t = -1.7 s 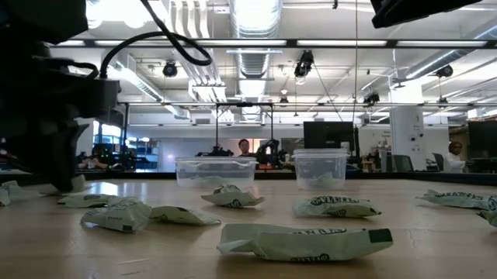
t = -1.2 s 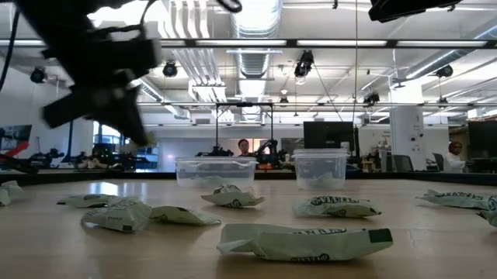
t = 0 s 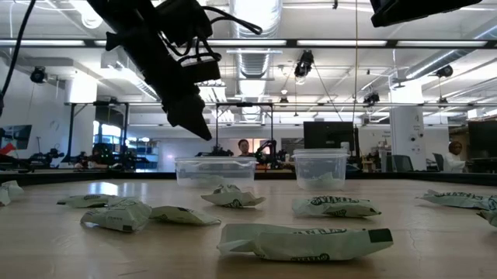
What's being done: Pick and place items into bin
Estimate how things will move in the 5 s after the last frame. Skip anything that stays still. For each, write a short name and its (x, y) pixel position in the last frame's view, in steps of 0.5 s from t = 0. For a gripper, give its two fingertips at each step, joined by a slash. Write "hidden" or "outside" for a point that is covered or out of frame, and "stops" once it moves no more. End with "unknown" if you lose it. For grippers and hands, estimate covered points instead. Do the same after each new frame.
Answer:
white sauce packet: (458, 200) (458, 200) (458, 200) (458, 200) (458, 200) (458, 200) (460, 201) (443, 192) (395, 168) (347, 144) (317, 135)
robot's left gripper: (207, 133)/(207, 135) (211, 127)/(212, 130) (196, 122)/(192, 125) stops
robot's right gripper: (383, 22)/(376, 25) (383, 22)/(376, 25) (399, 29)/(390, 33) (465, 119)/(454, 122) (462, 133)/(444, 138) (467, 170)/(431, 173) (459, 201)/(424, 200) (461, 202)/(449, 201) (433, 182)/(433, 182) (326, 117)/(326, 117) (320, 134)/(320, 134)

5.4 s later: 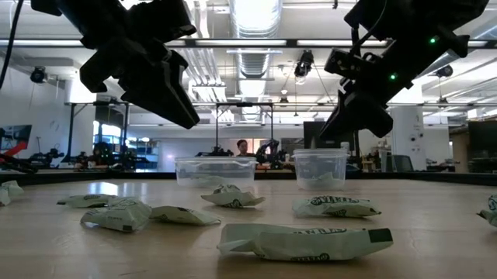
white sauce packet: (315, 145) (310, 170) stops
white sauce packet: (228, 191) (228, 191) (228, 191) (228, 191) (228, 190) (229, 190) (233, 172) (231, 118) (224, 127) (217, 146) (208, 174)
robot's left gripper: (196, 121)/(192, 125) (193, 122)/(188, 126) (207, 129)/(200, 133) (221, 174)/(214, 183) (227, 178)/(221, 187) (226, 190)/(222, 195) (229, 175)/(229, 175) (225, 120)/(225, 120) (218, 127)/(218, 127) (214, 129)/(216, 133) (213, 103)/(216, 108)
robot's right gripper: (322, 138)/(322, 135) (327, 128)/(326, 123) (357, 68)/(353, 68) (365, 61)/(361, 61) (365, 61)/(361, 61) (365, 62)/(362, 62) (367, 68)/(364, 67) (367, 68)/(364, 68) (367, 68)/(363, 68) (367, 70)/(364, 69) (398, 75)/(392, 77)

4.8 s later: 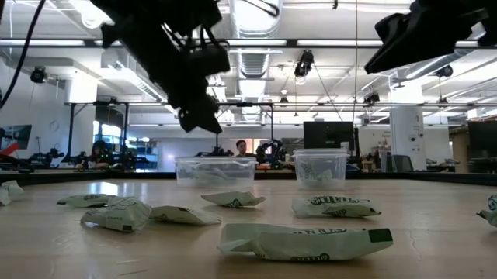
white sauce packet: (336, 207) (336, 207) (336, 207) (336, 207) (336, 207) (336, 207) (339, 202) (344, 194) (337, 153) (321, 117) (314, 136)
robot's left gripper: (214, 121)/(217, 127) (202, 78)/(202, 83) (201, 74)/(200, 78) (200, 75)/(199, 79) (199, 76)/(198, 80) stops
robot's right gripper: (372, 71)/(368, 71) (437, 89)/(428, 92) (445, 76)/(431, 81) (381, 116)/(368, 118) (368, 161)/(338, 161) (364, 195)/(333, 191) (368, 204)/(345, 200) (363, 206)/(363, 206) (352, 166)/(351, 166) (326, 110)/(326, 110) (321, 141)/(321, 141)

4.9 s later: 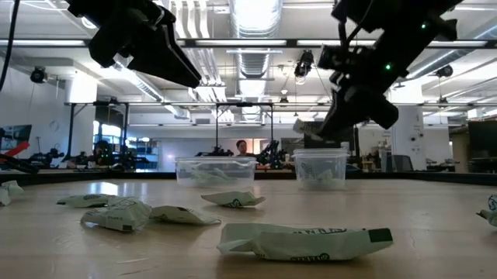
white sauce packet: (312, 130) (322, 161) (324, 167) stops
white sauce packet: (92, 201) (92, 201) (92, 201) (92, 201) (92, 200) (97, 197) (105, 194) (171, 142) (199, 149) (205, 155) (215, 167)
robot's left gripper: (198, 79)/(197, 84) (198, 79)/(197, 84) (165, 109)/(158, 109) (130, 149)/(118, 152) (129, 169)/(117, 173) (121, 200)/(108, 207) (123, 198)/(122, 199) (185, 141)/(184, 142) (213, 141)/(213, 142) (213, 148)/(213, 149) (213, 145)/(215, 151)
robot's right gripper: (321, 136)/(321, 136) (324, 144)/(324, 141) (334, 111)/(331, 107) (361, 58)/(355, 58) (363, 58)/(357, 58) (363, 57)/(358, 58) (363, 57)/(358, 58) (363, 58)/(358, 58) (363, 58)/(359, 59) (365, 63)/(360, 63) (385, 78)/(378, 79)

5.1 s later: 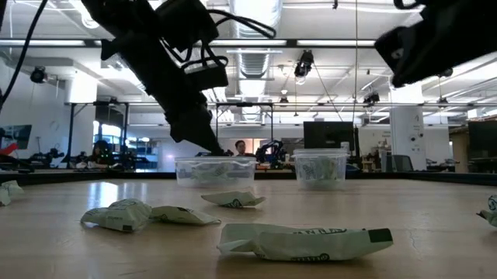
white sauce packet: (494, 215) (494, 215) (494, 215) (493, 215) (491, 215) (481, 206) (422, 157) (332, 114) (321, 138) (321, 149) (320, 164)
robot's left gripper: (215, 142)/(217, 148) (216, 131)/(217, 136) (216, 101)/(216, 105) (214, 95)/(214, 98) (213, 95)/(213, 98) (213, 95)/(213, 98) (213, 95)/(213, 98) (213, 96)/(213, 99) (212, 96)/(212, 100) (212, 96)/(212, 99) (208, 98)/(208, 102)
robot's right gripper: (404, 83)/(395, 86) (478, 85)/(451, 93) outside/(490, 164) outside/(488, 190) outside/(474, 209) (490, 210)/(490, 210) (398, 147)/(398, 147) (320, 111)/(320, 111) (318, 137)/(318, 137) stops

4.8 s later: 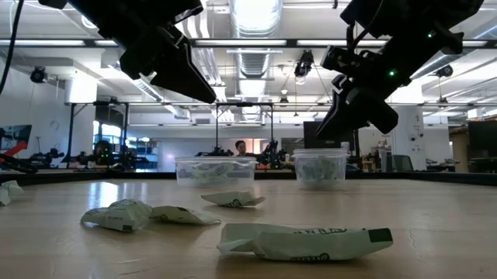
white sauce packet: (7, 192) (7, 192) (7, 192) (7, 192) (7, 192) (7, 192) (5, 193) (4, 194) (6, 193) (33, 182) (54, 174)
robot's left gripper: (212, 96)/(212, 99) (165, 106)/(160, 108) (53, 124)/(39, 122) (21, 149)/(5, 150) (13, 177)/outside (11, 184)/outside (6, 186)/outside outside outside (18, 184)/(18, 184) (91, 146)/(91, 146)
robot's right gripper: (318, 138)/(318, 136) (321, 128)/(320, 124) (324, 115)/(323, 113) (328, 120)/(326, 119) stops

